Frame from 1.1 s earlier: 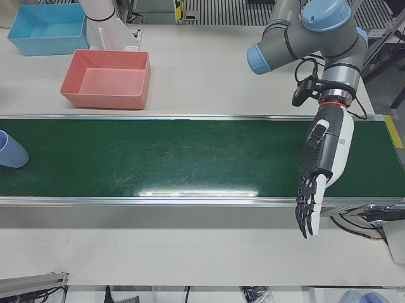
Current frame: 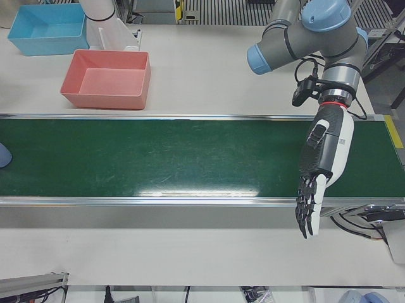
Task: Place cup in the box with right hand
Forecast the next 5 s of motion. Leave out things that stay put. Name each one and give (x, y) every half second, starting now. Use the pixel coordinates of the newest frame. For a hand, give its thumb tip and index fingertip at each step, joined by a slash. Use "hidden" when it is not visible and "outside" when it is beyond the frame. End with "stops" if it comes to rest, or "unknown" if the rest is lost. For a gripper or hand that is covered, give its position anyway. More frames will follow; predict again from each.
blue plastic cup: (1, 155) hidden hidden hidden hidden hidden hidden (1, 71) (28, 67) (67, 61) (83, 67)
left robot hand: outside outside outside outside outside outside outside (0, 56)/(10, 67) (28, 53)/(41, 68) (65, 50)/(84, 70) (76, 45)/(92, 69)

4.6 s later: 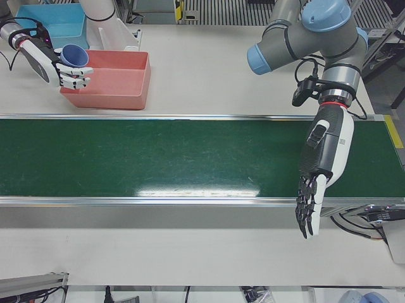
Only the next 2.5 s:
blue plastic cup: (75, 60) (85, 70) (96, 79) (106, 88) stops
left robot hand: (73, 49)/(93, 70) (77, 44)/(92, 68) (80, 38)/(90, 67) (83, 33)/(89, 65) outside outside

